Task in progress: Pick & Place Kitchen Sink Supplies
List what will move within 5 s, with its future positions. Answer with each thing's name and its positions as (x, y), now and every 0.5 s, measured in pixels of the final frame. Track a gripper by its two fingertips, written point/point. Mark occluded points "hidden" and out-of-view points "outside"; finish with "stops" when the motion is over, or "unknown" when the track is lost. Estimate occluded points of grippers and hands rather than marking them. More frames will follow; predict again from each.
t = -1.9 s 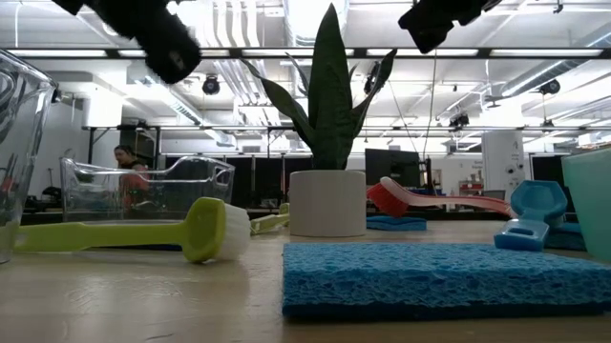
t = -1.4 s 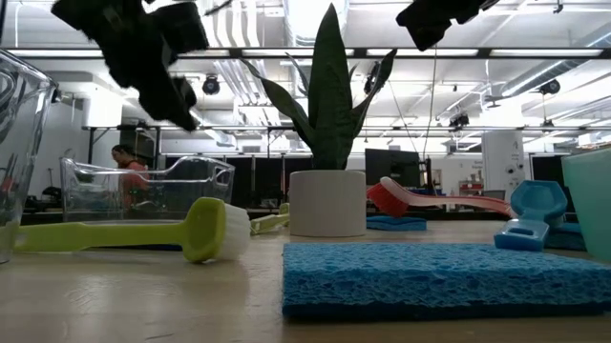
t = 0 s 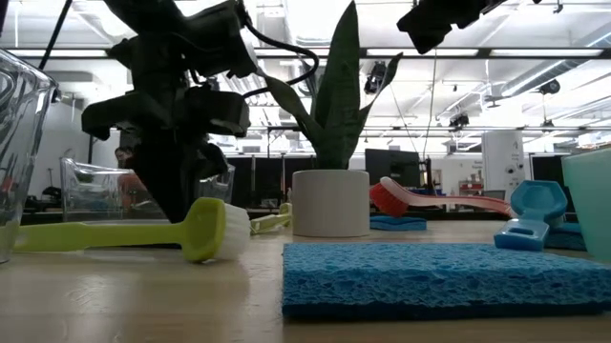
blue sponge: (135, 234) (151, 187) (168, 140) (175, 135) (175, 158) (175, 181) (174, 198) (174, 216) stops
robot's left gripper: (180, 211)/(178, 210) (179, 156)/(179, 156) (174, 115)/(174, 115) (180, 105)/(180, 105) (184, 136)/(184, 136) (183, 167)/(183, 167) (192, 156)/(189, 155) (222, 67)/(218, 54) outside (286, 42)/(279, 16) (318, 94)/(310, 58)

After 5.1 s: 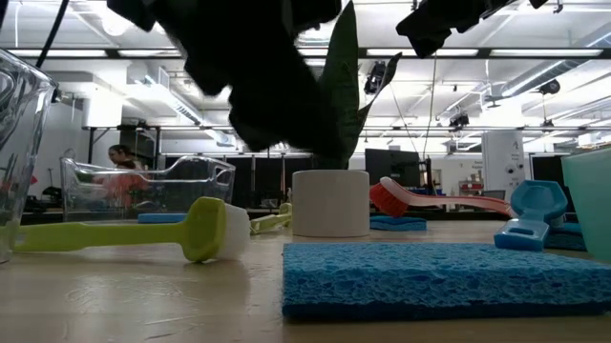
blue sponge: (449, 280) (448, 280) (434, 254) (369, 127) (251, 71) (188, 75) (172, 138) (181, 173) (169, 202) (164, 214) (164, 214)
blue dish brush: (531, 215) (531, 215) (532, 217) (534, 228) stops
robot's left gripper: (321, 116)/(314, 83) (320, 171)/(313, 138) (319, 210)/(312, 192) (293, 149)/(293, 149) (199, 28)/(199, 28) (173, 51)/(173, 51) (160, 121)/(160, 121) (168, 158)/(168, 158) (177, 156)/(177, 158) (212, 78)/(210, 66) outside
robot's right gripper: (397, 30)/(396, 30) (399, 39)/(399, 39) (399, 38)/(399, 38) (399, 38)/(399, 38) (400, 39)/(399, 39) (400, 41)/(400, 41) (400, 41)/(400, 41) (400, 41)/(400, 41) (401, 41)/(401, 41) (405, 36)/(405, 37) outside

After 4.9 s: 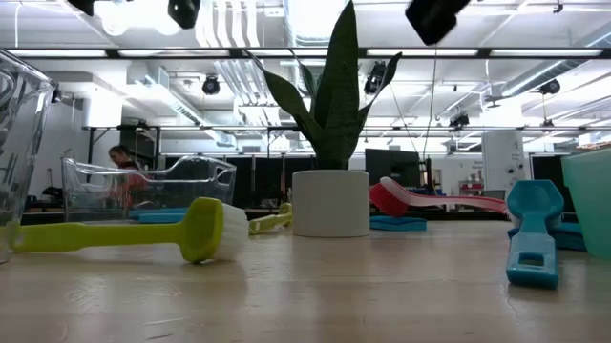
blue sponge: (567, 236) (567, 236) (567, 236) (567, 236) (567, 236) (567, 236) (524, 237) (490, 238) stops
blue dish brush: (535, 232) (535, 232) (535, 232) (535, 232) (535, 232) (506, 217) (429, 135) (357, 64) (319, 37) (316, 31) (318, 15)
robot's right gripper: outside outside (456, 54)/(410, 78) (516, 162)/(457, 176) (571, 254)/(499, 257) (519, 239)/(501, 240) (422, 133)/(406, 138) (354, 72)/(346, 74) (302, 38)/(300, 37) stops

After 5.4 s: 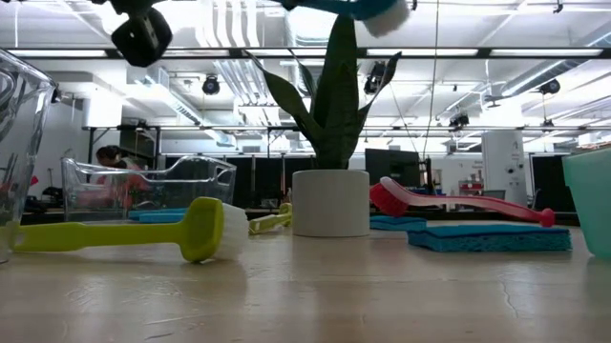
blue sponge: (490, 238) (490, 238) (490, 238) (490, 238) (490, 238) (490, 238) (490, 238) (490, 238) (490, 238) (484, 236) (467, 222)
robot's right gripper: outside/(288, 6) outside outside outside outside outside outside (426, 117)/(409, 121) (453, 205)/(425, 199) (462, 259)/(435, 247) (435, 250)/(433, 249)

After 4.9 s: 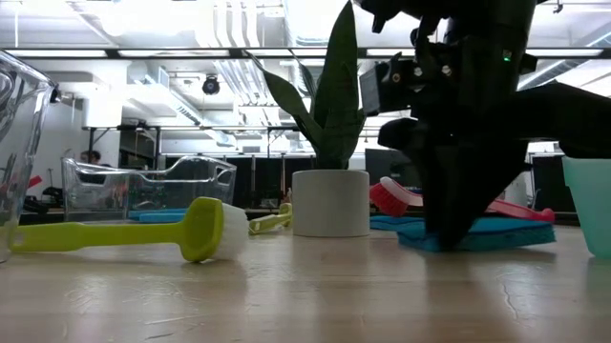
blue sponge: (476, 233) (427, 179) (368, 91) (321, 5) (313, 2) (300, 1) (279, 16) (253, 40) (197, 68) (171, 96) (166, 139)
robot's left gripper: outside outside outside outside outside outside outside outside (171, 36)/(171, 35) (151, 73)/(152, 73) (159, 109)/(160, 109)
robot's right gripper: (438, 251)/(431, 247) (405, 209)/(404, 209) (321, 31)/(320, 32) outside outside outside outside outside outside outside outside

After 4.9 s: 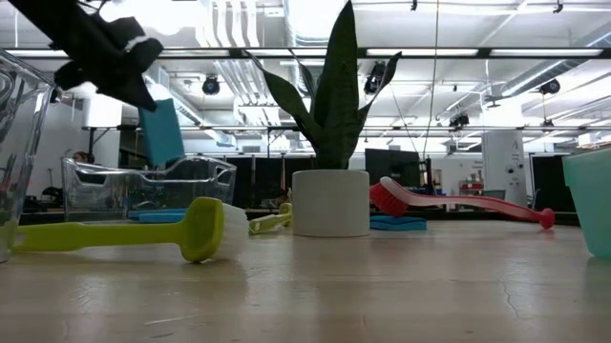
blue sponge: (161, 132) (182, 163) (174, 186) (148, 206) stops
plant in white pot: (330, 135) (330, 135) (330, 135) (333, 135) (344, 139) stops
robot's left gripper: (152, 106)/(152, 106) (171, 136)/(171, 136) (157, 157)/(166, 153) (140, 148)/(155, 144) (200, 63)/(204, 43) (204, 18)/outside outside outside outside outside outside
robot's right gripper: outside outside outside outside/(357, 8) (387, 71)/(382, 72) (435, 58)/(420, 67) (429, 31)/(419, 36) (423, 29)/(414, 33) (429, 66)/(423, 72) (439, 129)/(432, 130) (448, 175)/(443, 172)

